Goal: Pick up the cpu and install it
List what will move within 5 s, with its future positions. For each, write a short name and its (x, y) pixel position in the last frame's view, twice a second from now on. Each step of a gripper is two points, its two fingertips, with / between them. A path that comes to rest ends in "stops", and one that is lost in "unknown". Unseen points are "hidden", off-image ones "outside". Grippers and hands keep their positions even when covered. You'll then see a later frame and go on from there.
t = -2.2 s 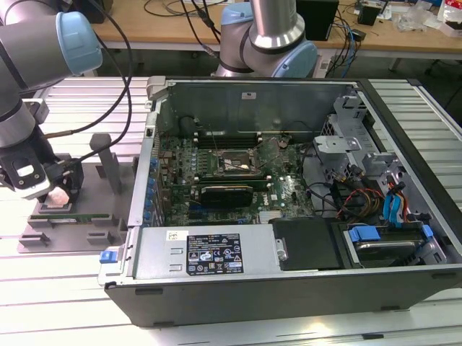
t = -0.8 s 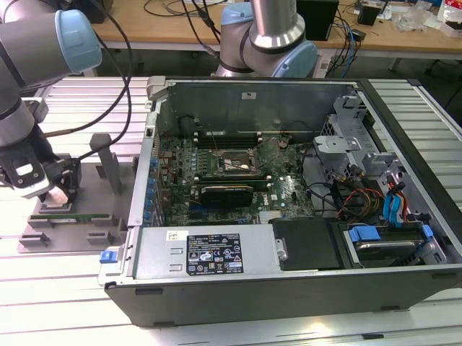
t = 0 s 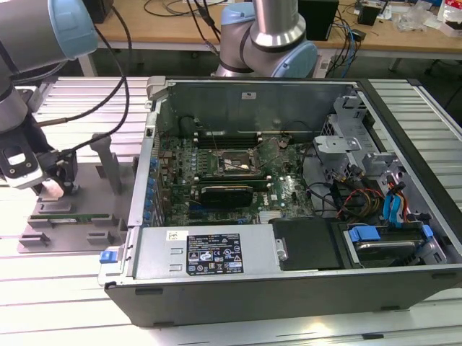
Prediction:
square silver CPU: (52, 191) (48, 187) (46, 185) (45, 184) (44, 183) (41, 178) (38, 172) (34, 166) (30, 160) (25, 152) (21, 145)
gripper: (74, 195)/(50, 196) (69, 188)/(45, 189) (68, 186)/(44, 188) (68, 186)/(43, 187) (67, 185)/(42, 186) (66, 182)/(40, 183) (62, 176)/(36, 177) (59, 171)/(32, 172) (55, 165)/(28, 166) (51, 158)/(23, 159) (47, 151)/(19, 152)

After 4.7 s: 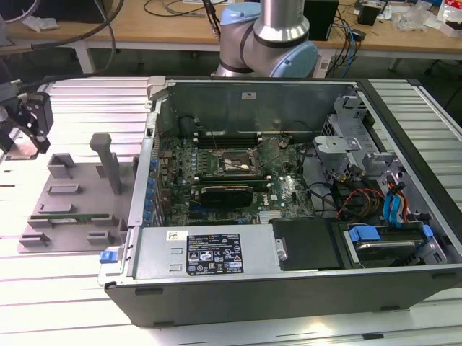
square silver CPU: (23, 149) (19, 143) (15, 136) (11, 127) (7, 118) (2, 110) (0, 105) (1, 105) (5, 105) (13, 105) (22, 105)
gripper: (49, 155)/(21, 156) (46, 149)/(17, 150) (42, 142)/(12, 143) (38, 134)/(7, 135) (32, 124)/(0, 125) (27, 117)/outside (24, 112)/outside (27, 112)/outside (32, 112)/outside (39, 112)/(6, 113) (53, 112)/(21, 113)

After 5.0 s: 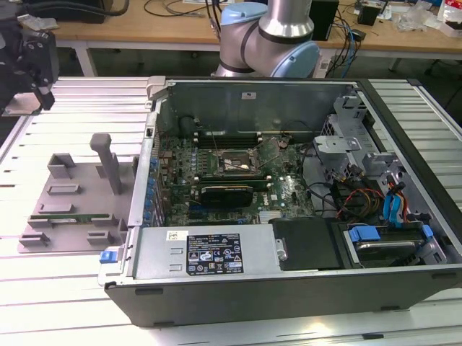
square silver CPU: (22, 105) (33, 105) (44, 105) (55, 105) (66, 105) (77, 104) (87, 104) (95, 104) (104, 104) (113, 104) (122, 104)
gripper: (53, 112)/(21, 113) (61, 112)/(29, 113) (70, 112)/(38, 113) (79, 112)/(47, 112) (90, 111)/(59, 112) (103, 111)/(72, 112) (110, 111)/(79, 112) (117, 111)/(86, 112) (126, 111)/(95, 112) (134, 111)/(102, 112) (143, 111)/(112, 112)

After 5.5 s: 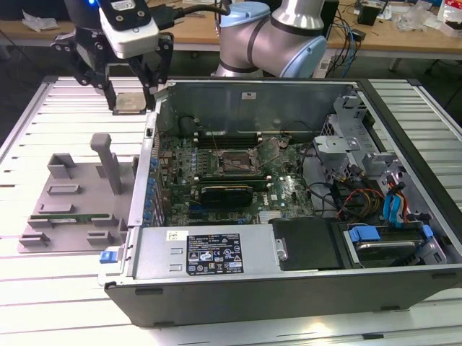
square silver CPU: (130, 104) (141, 103) (152, 103) (165, 103) (178, 103) (187, 103) (196, 103) (204, 103) (213, 103) (219, 105) (231, 110)
gripper: (152, 111)/(121, 111) (160, 110)/(130, 111) (170, 110)/(139, 111) (180, 110)/(150, 111) (193, 110)/(162, 111) (207, 110)/(177, 111) (217, 110)/(187, 110) (229, 109)/(200, 110) (231, 109)/(202, 110) (234, 111)/(205, 112) (243, 115)/(215, 115)

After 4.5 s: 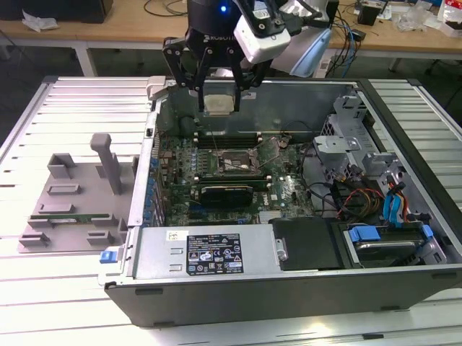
square silver CPU: (219, 105) (231, 110) (236, 113) (237, 114) (239, 115) (240, 115) stops
gripper: (234, 111)/(205, 112) (243, 115)/(215, 115) (249, 119)/(222, 119) (250, 120)/(223, 120) (251, 121)/(224, 122) (251, 123)/(226, 124) (253, 120)/(229, 121) stops

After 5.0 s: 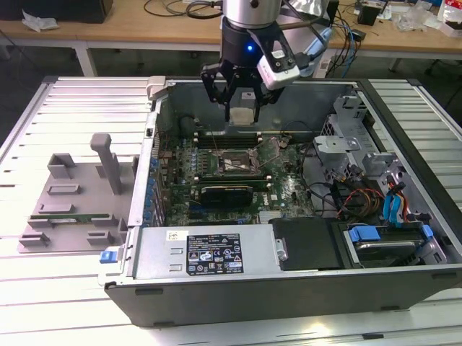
gripper: (253, 121)/(229, 121) (254, 123)/(230, 120) (254, 124)/(231, 119) (254, 126)/(232, 119) (253, 127)/(233, 118) (253, 128)/(234, 118) (252, 129)/(235, 117) (251, 131)/(236, 117) (249, 132)/(238, 118) (248, 133)/(239, 118) (246, 134)/(240, 119)

